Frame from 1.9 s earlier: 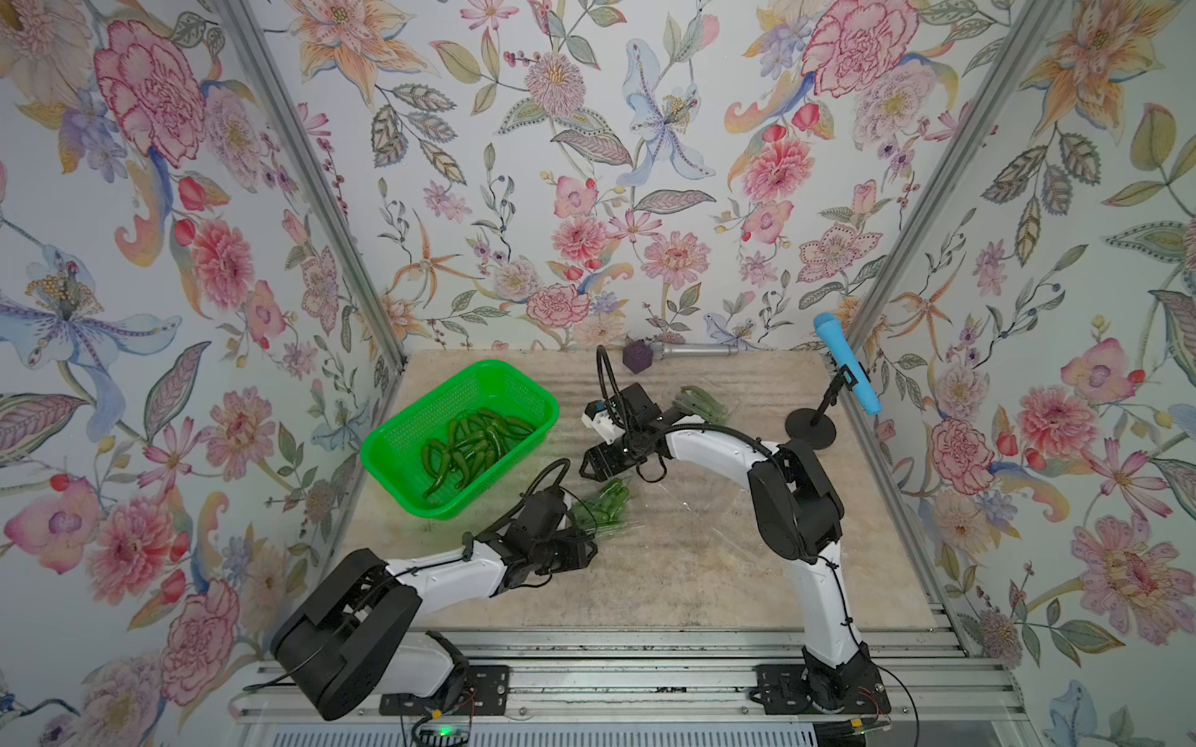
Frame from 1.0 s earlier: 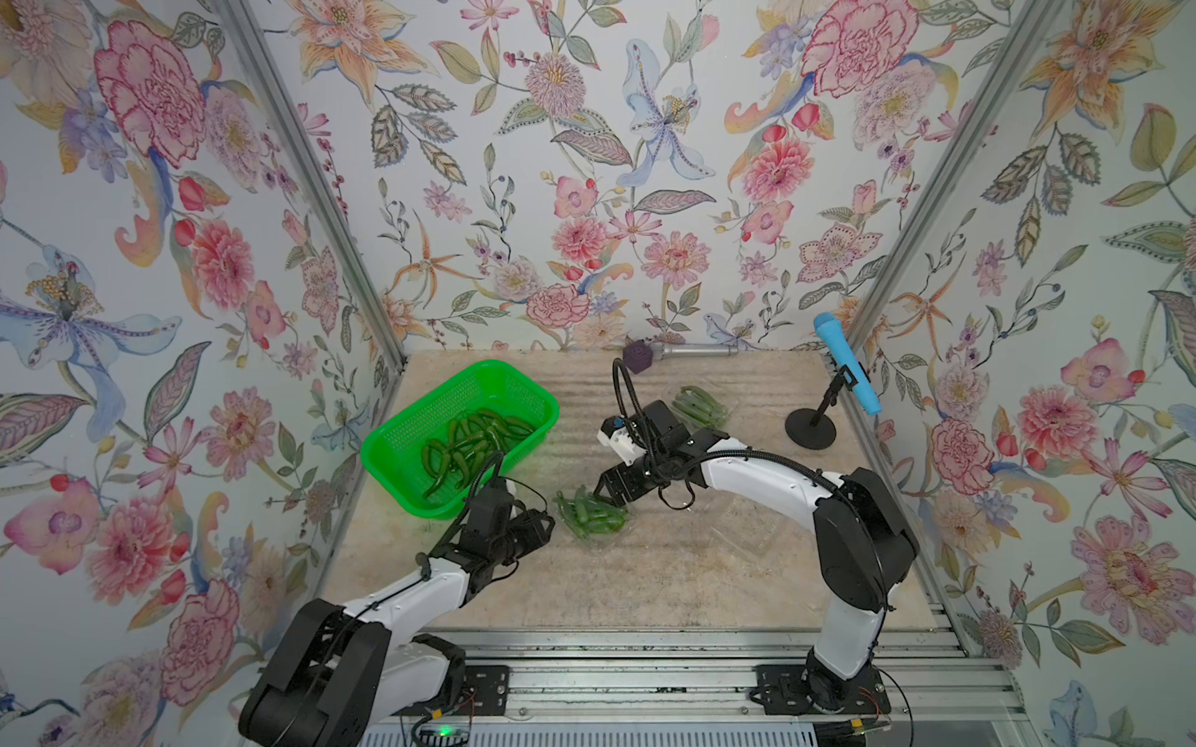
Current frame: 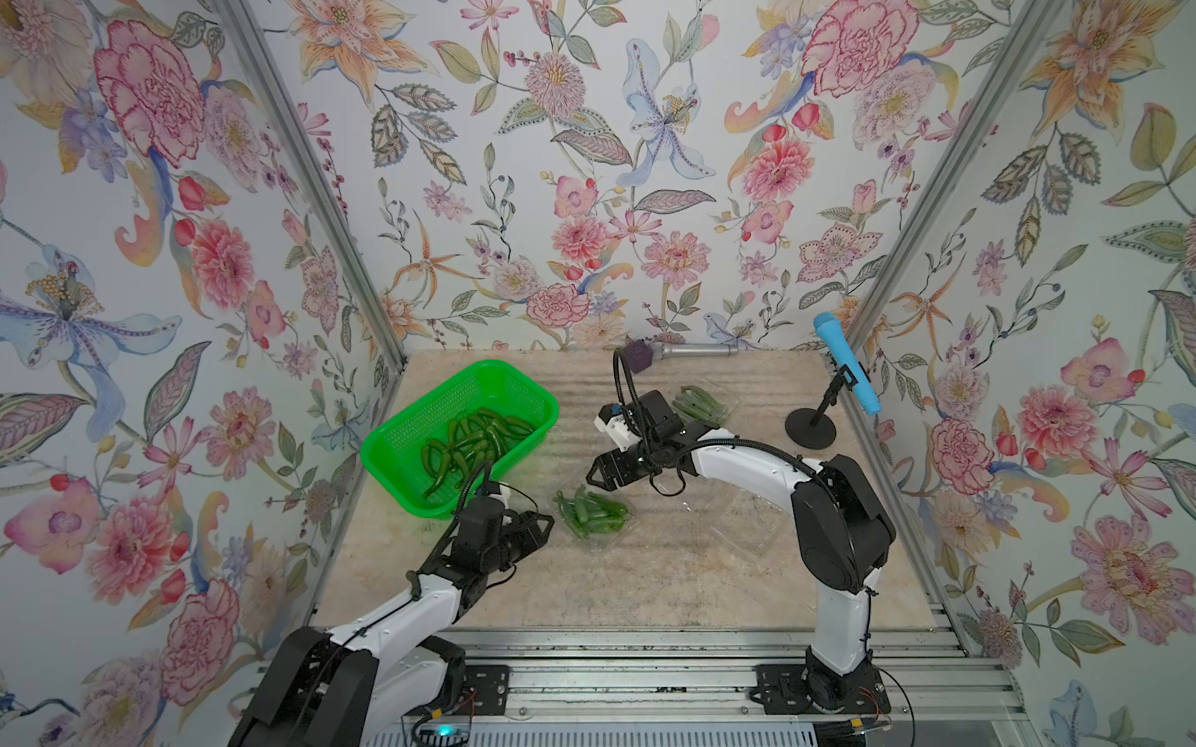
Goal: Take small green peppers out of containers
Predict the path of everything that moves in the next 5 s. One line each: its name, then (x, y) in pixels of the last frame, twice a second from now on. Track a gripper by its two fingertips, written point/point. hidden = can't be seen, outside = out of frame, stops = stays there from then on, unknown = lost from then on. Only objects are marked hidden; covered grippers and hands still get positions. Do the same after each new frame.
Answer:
robot's left gripper: (540, 529)/(552, 520) (541, 528)/(553, 519) (542, 527)/(554, 518) (544, 525)/(555, 517) (546, 523)/(558, 515) (550, 522)/(561, 513) (553, 520)/(562, 512) (554, 503)/(560, 499) stops
robot's right gripper: (587, 480)/(613, 469) (586, 482)/(611, 471) (584, 483)/(609, 472) (584, 485)/(608, 475) (583, 488)/(607, 478) (582, 490)/(606, 480) (574, 498)/(597, 488) (589, 481)/(617, 462) (570, 516)/(595, 494) (556, 530)/(582, 507) (560, 523)/(582, 507)

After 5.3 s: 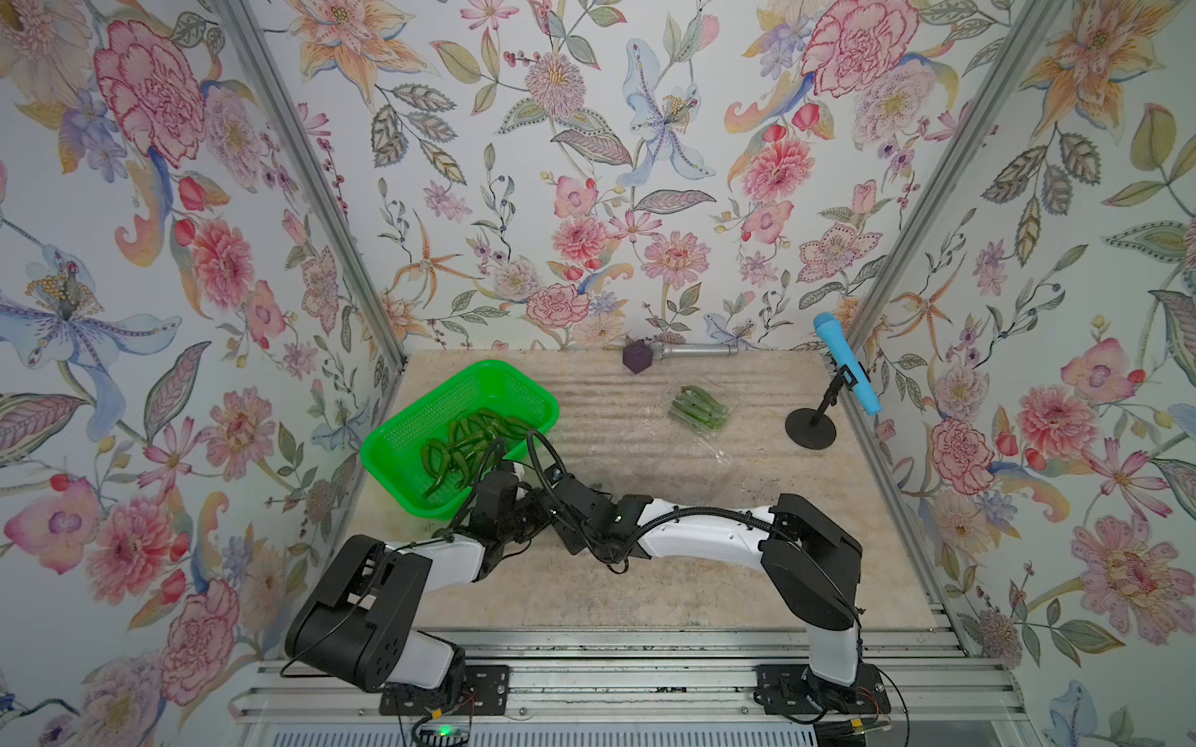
clear plastic clamshell container: (585, 512) (585, 508) (586, 503) (587, 499) (588, 484) (586, 476) stops
robot's left gripper: (559, 504)/(562, 502) (561, 505)/(563, 503) (563, 507)/(564, 505) (563, 504)/(564, 503) (556, 504)/(561, 500) (543, 505)/(553, 499) (529, 498)/(540, 491) (525, 490)/(538, 482) (517, 487)/(530, 479) (509, 488)/(522, 479) (505, 487)/(519, 478)
robot's right gripper: (560, 524)/(582, 508) (570, 519)/(579, 513) (580, 511)/(580, 510) (586, 483)/(587, 483) (598, 447)/(607, 443) (617, 428)/(642, 419) (611, 452)/(632, 440) (587, 501)/(601, 488) (578, 493)/(590, 479) (582, 495)/(590, 485) (582, 496)/(587, 491)

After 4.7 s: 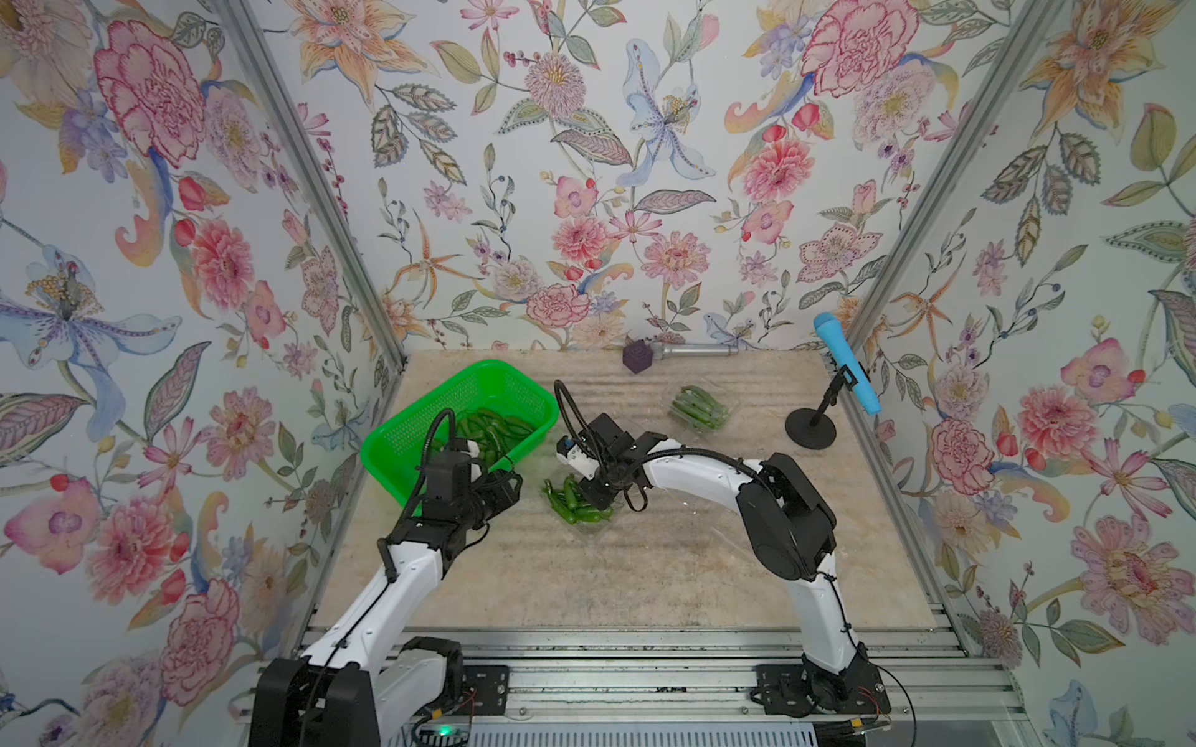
small green pepper: (581, 495) (579, 495) (585, 459) (537, 431) (493, 411) (482, 435) stops
robot's left gripper: (507, 487)/(520, 479) (504, 487)/(517, 479) (499, 482)/(512, 474) (470, 466)/(483, 456) (457, 483)/(470, 473) (466, 488)/(479, 479) (483, 502)/(501, 493) (550, 517)/(570, 513) (560, 491)/(580, 486) (561, 496)/(580, 492) (571, 496)/(577, 495)
robot's right gripper: (583, 497)/(589, 489) (582, 495)/(587, 490) (584, 465)/(589, 460) (524, 417)/(530, 411) (484, 415)/(490, 411) (466, 424)/(474, 419) (491, 411)/(510, 401) (619, 429)/(641, 423) (659, 467)/(680, 464) (673, 466)/(693, 464) (678, 469)/(699, 467)

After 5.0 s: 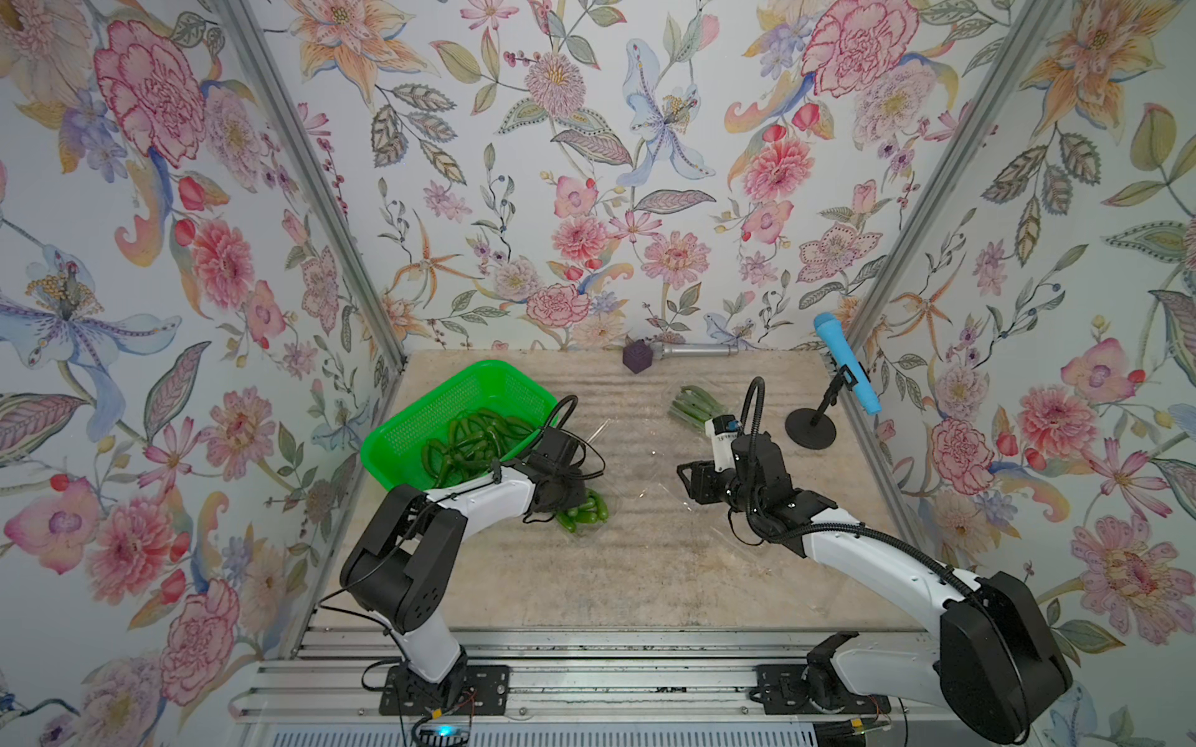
small green pepper: (564, 508) (553, 474) (454, 436) (455, 442) (457, 448) stops
robot's left gripper: (571, 496)/(577, 495) (563, 463)/(570, 461) (451, 424)/(457, 420) (427, 451)/(441, 441) (461, 425)/(480, 417) (545, 486)/(565, 481) (561, 498)/(581, 496) (557, 493)/(575, 497) (557, 494)/(573, 501) (561, 487)/(576, 496) (567, 473)/(582, 483)
robot's right gripper: (679, 469)/(699, 467) (669, 457)/(688, 454) (595, 418)/(612, 412) (580, 441)/(597, 434) (630, 448)/(648, 444) (659, 478)/(678, 475) (668, 484)/(687, 481) stops

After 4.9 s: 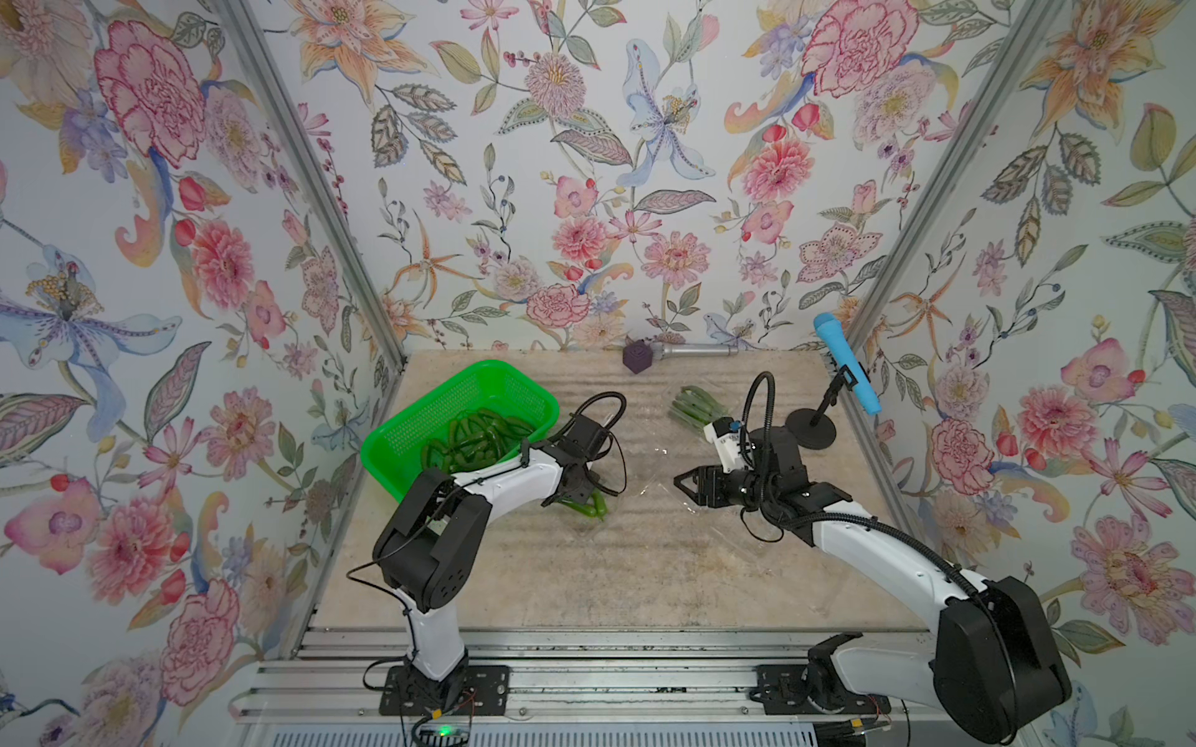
small green pepper: (581, 500) (584, 498) (585, 497) (587, 497) (583, 497) (570, 493) (529, 462) (494, 443) hidden hidden hidden
robot's left gripper: (566, 477)/(581, 486) (570, 472)/(584, 482) (569, 463)/(581, 472) (572, 468)/(578, 473) (571, 469)/(576, 472) (564, 466)/(570, 469) (551, 448)/(558, 450) (494, 407)/(501, 408) (489, 415)/(505, 416) (590, 475)/(609, 478) (583, 499)/(603, 501)
robot's right gripper: (675, 481)/(693, 479) (670, 484)/(686, 480) (663, 490)/(679, 485) (658, 495)/(672, 489) (658, 496)/(672, 490) (658, 496)/(672, 490) (654, 498)/(669, 493) (646, 496)/(660, 491) (641, 493)/(656, 488) (682, 463)/(702, 465) (690, 472)/(711, 475)

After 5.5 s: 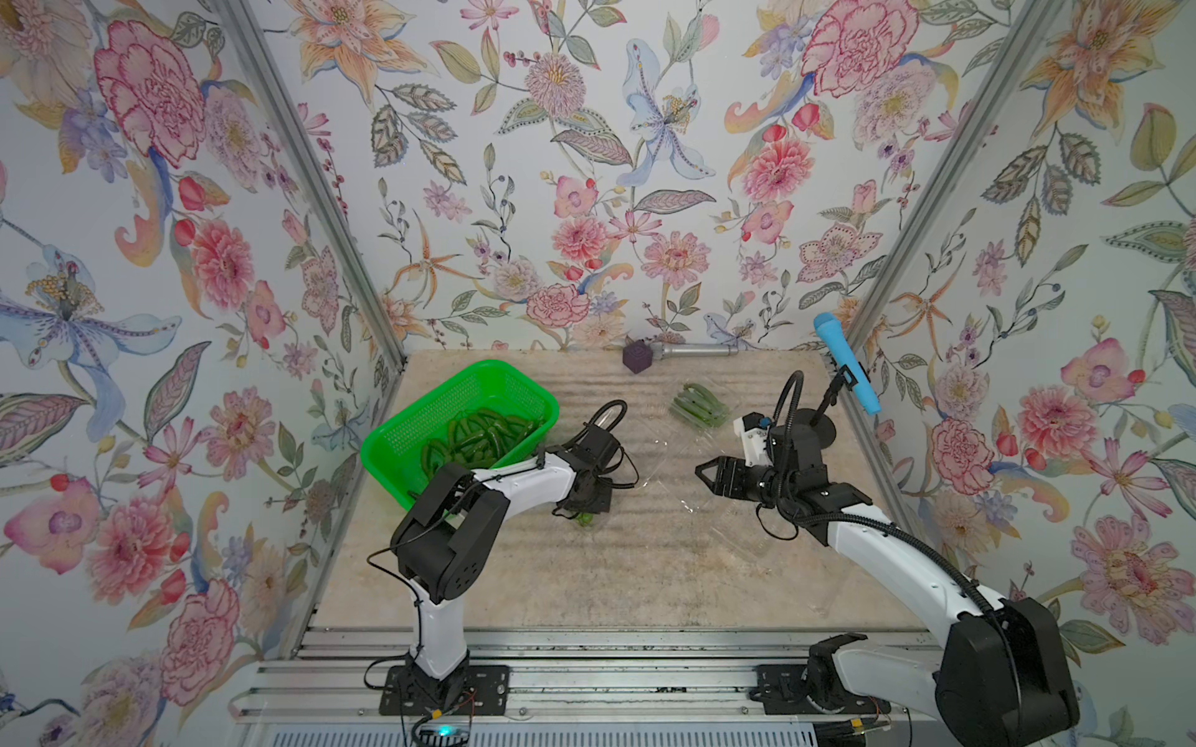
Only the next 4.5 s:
clear plastic pack of green peppers: (699, 409) (699, 409) (699, 409) (699, 409) (699, 409) (699, 409) (698, 407) (691, 400) (682, 395) (680, 394)
small green pepper: (585, 510) (550, 470) (472, 424) (439, 433) (441, 454) hidden (441, 454) stops
robot's left gripper: (590, 503)/(598, 504) (584, 476)/(590, 476) (467, 382)/(472, 380) (440, 434)/(456, 428) (467, 388)/(488, 383) (604, 355)/(622, 356) (625, 359)/(642, 359) (637, 377)/(653, 377) stops
robot's right gripper: (697, 470)/(718, 474) (690, 462)/(710, 466) (672, 438)/(691, 442) (672, 438)/(691, 442) (728, 396)/(750, 408) (731, 399)/(752, 420) (724, 397)/(743, 421) (694, 392)/(712, 413) (684, 389)/(703, 409) (705, 386)/(724, 407)

